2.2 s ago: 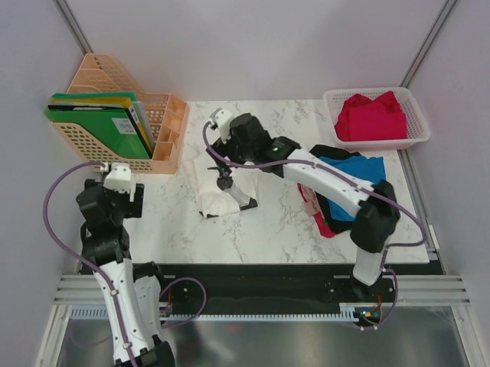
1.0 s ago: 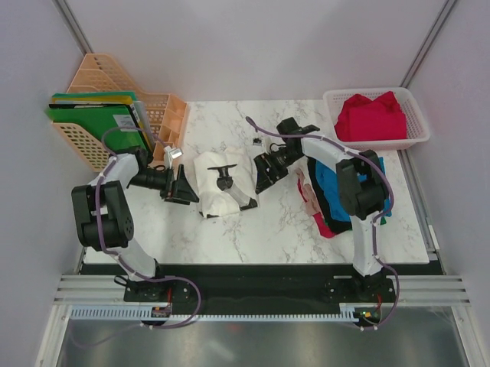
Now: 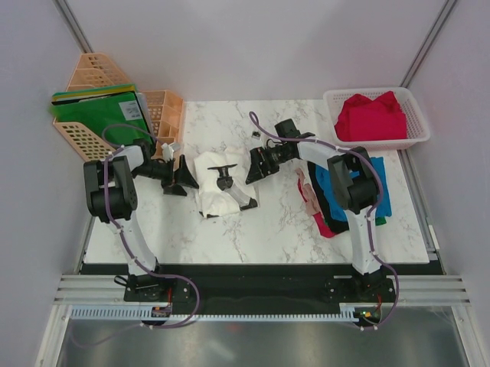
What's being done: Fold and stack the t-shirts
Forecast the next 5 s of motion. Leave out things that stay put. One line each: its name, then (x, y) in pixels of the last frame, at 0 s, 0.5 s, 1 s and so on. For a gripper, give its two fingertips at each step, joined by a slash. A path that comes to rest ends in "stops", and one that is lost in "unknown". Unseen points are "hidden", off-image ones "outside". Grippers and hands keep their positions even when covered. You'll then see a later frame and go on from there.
white t-shirt with black print: (224, 183) (224, 183) (225, 184) (224, 187) (230, 190) (236, 189) (245, 193) (248, 197) (250, 208) (251, 215) (249, 216)
robot's left gripper: (187, 194)/(198, 187) (196, 189)/(206, 183) (200, 187)/(203, 185) (202, 185)/(202, 185) (205, 186)/(205, 186) (204, 180)/(204, 180) (218, 187)/(218, 187) (222, 187)/(222, 187) (224, 206)/(224, 206) (226, 214)/(229, 214) (211, 202)/(217, 206)
robot's right gripper: (247, 183)/(256, 179) (240, 184)/(248, 181) (240, 186)/(246, 184) (243, 190)/(243, 190) (251, 192)/(251, 192) (258, 181)/(258, 181) (268, 184)/(268, 184) (269, 184)/(269, 184) (270, 200)/(270, 200) (267, 214)/(273, 211) (275, 211)/(283, 202)

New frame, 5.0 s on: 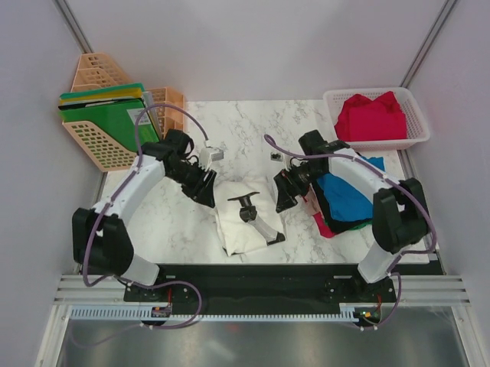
white t-shirt with black print: (249, 216) (249, 216) (249, 216) (247, 216) (246, 216) (244, 216) (237, 210) stops
robot's left gripper: (209, 200)/(215, 206) (173, 187)/(186, 196) (144, 188)/(165, 196) (142, 191)/(164, 199) (142, 191)/(164, 199) (141, 193)/(164, 201) (144, 193)/(167, 201) (149, 194)/(171, 203) (172, 210)/(187, 221) (197, 215)/(206, 215) (197, 225)/(207, 223)
robot's right gripper: (277, 210)/(285, 199) (269, 208)/(270, 204) (227, 202)/(227, 202) (213, 202)/(213, 202) (207, 200)/(207, 200) (207, 206)/(207, 206) (211, 181)/(211, 181) (214, 176)/(215, 174) (231, 163)/(246, 142) (261, 182)/(275, 163) (275, 185)/(285, 176)

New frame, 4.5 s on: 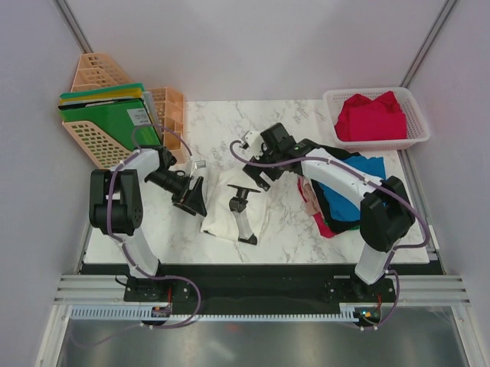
robot's left gripper: (196, 213)/(206, 215) (197, 225)/(207, 223) (199, 225)/(209, 222) (207, 225)/(218, 223) (208, 226)/(219, 222) (210, 226)/(219, 223) (211, 226)/(219, 223) (211, 226)/(217, 225) (213, 226)/(214, 225) (214, 224)/(214, 224) (216, 211)/(216, 211)
robot's right gripper: (259, 184)/(273, 165) (275, 181)/(286, 172) (271, 191)/(279, 187) (267, 194)/(274, 193) (266, 194)/(274, 194) (263, 191)/(273, 190) (270, 180)/(282, 178) (257, 188)/(267, 183) (266, 201)/(271, 199) (273, 208)/(273, 208) (280, 202)/(280, 202)

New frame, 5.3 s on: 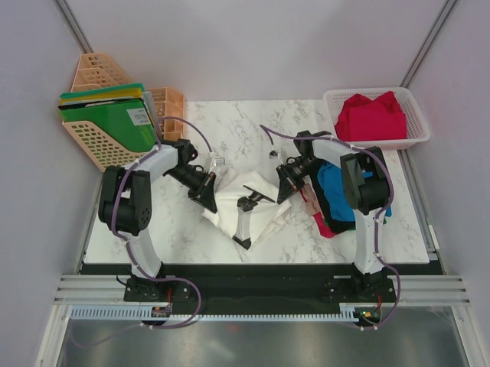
white t-shirt with black print: (247, 207) (250, 191) (264, 181) (286, 181) (307, 184) (315, 179) (325, 178) (336, 181) (347, 183) stops
robot's left gripper: (216, 211)/(216, 211) (216, 192)/(216, 192) (227, 188)/(227, 188) (252, 179)/(252, 179) (274, 189)/(274, 189) (279, 183)/(279, 183) (292, 177)/(292, 177) (307, 182)/(307, 182) (318, 197)/(318, 197) (321, 201)/(321, 201) (311, 185)/(311, 185)
robot's right gripper: (280, 202)/(280, 202) (285, 187)/(285, 187) (300, 177)/(300, 177) (324, 176)/(324, 176) (341, 177)/(341, 177) (349, 172)/(349, 172) (364, 170)/(364, 170) (382, 173)/(382, 173) (386, 171)/(386, 171) (386, 174)/(386, 174) (389, 177)/(389, 177)

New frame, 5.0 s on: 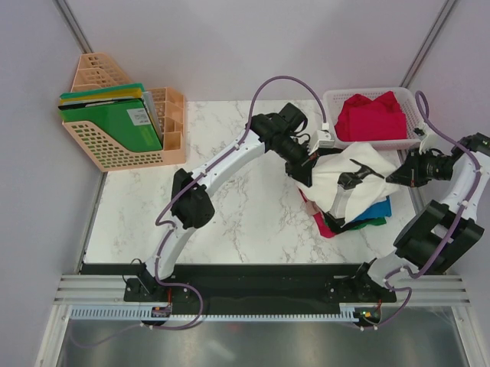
robot's left gripper: (311, 185)/(311, 185) (311, 180)/(311, 180) (314, 175)/(314, 176) (303, 176)/(307, 188) (270, 170)/(276, 183) (254, 191)/(260, 203) (244, 193)/(251, 205) (242, 191)/(249, 204) (240, 194)/(246, 207) (236, 189)/(243, 202) (235, 189)/(242, 203)
robot's right gripper: (389, 177)/(389, 177) (386, 179)/(386, 179) (381, 178)/(385, 178) (380, 180)/(393, 180) (391, 186)/(407, 181) (366, 165)/(377, 160) (343, 158)/(356, 153) (351, 163)/(368, 154) (364, 167)/(387, 154) (338, 166)/(352, 157) (335, 183)/(349, 173)

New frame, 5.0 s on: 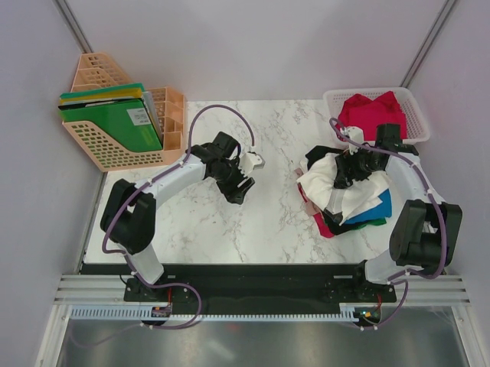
white t-shirt with black print: (343, 186) (342, 185) (341, 183) (341, 183) (344, 183) (346, 184) (363, 180) (381, 176) (392, 175) stops
stack of folded blue, black and red t-shirts: (345, 190) (345, 190) (345, 190) (345, 190) (345, 190) (345, 190) (362, 187) (379, 184) (390, 183) stops
robot's left gripper: (235, 189)/(242, 203) (234, 189)/(242, 202) (226, 175)/(238, 195) (191, 142)/(213, 160) (184, 145)/(207, 162) (185, 147)/(207, 163) (184, 147)/(206, 163) (186, 148)/(207, 165) (188, 150)/(209, 167) (190, 151)/(211, 168) (182, 148)/(205, 164)
robot's right gripper: (335, 183)/(349, 173) (336, 183)/(352, 172) (345, 174)/(366, 159) (343, 177)/(365, 169) (337, 190)/(358, 184) (338, 195)/(359, 188) (353, 187)/(375, 184) (377, 187)/(400, 185) (387, 186)/(411, 185) (415, 146)/(445, 143) (391, 142)/(425, 139)

